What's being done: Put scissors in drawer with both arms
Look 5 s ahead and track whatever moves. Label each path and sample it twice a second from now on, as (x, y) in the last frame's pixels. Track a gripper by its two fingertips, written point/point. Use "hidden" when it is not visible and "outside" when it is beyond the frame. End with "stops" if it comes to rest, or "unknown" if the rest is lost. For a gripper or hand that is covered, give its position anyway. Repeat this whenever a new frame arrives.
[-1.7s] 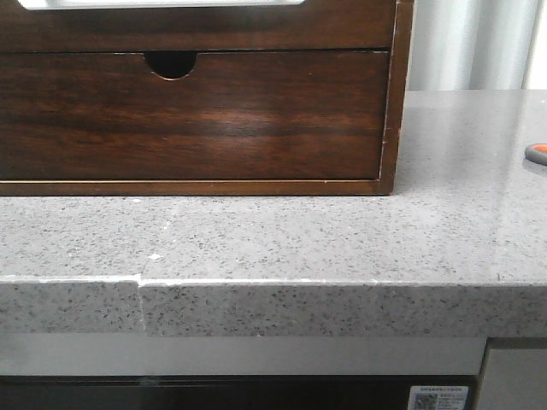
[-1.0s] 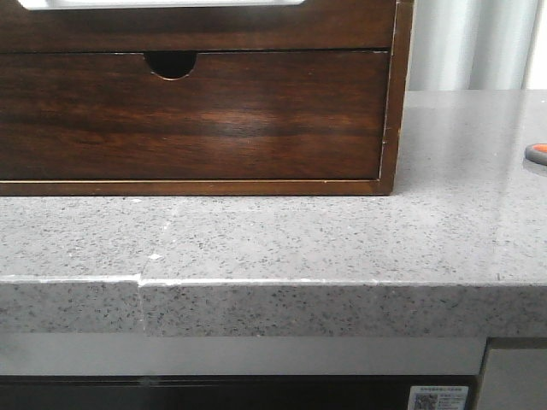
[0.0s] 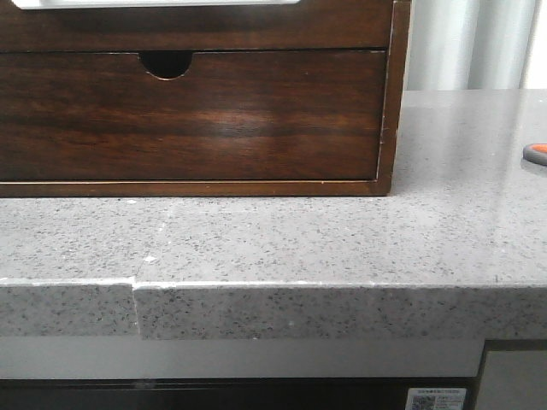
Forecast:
dark wooden drawer with white handle: (195, 25) (195, 25) (195, 25) (195, 25) (195, 25) (205, 27) (216, 35) (218, 38) stops
left gripper: outside outside outside (48, 31)/(35, 34) (66, 12)/(48, 14) outside outside outside outside outside outside

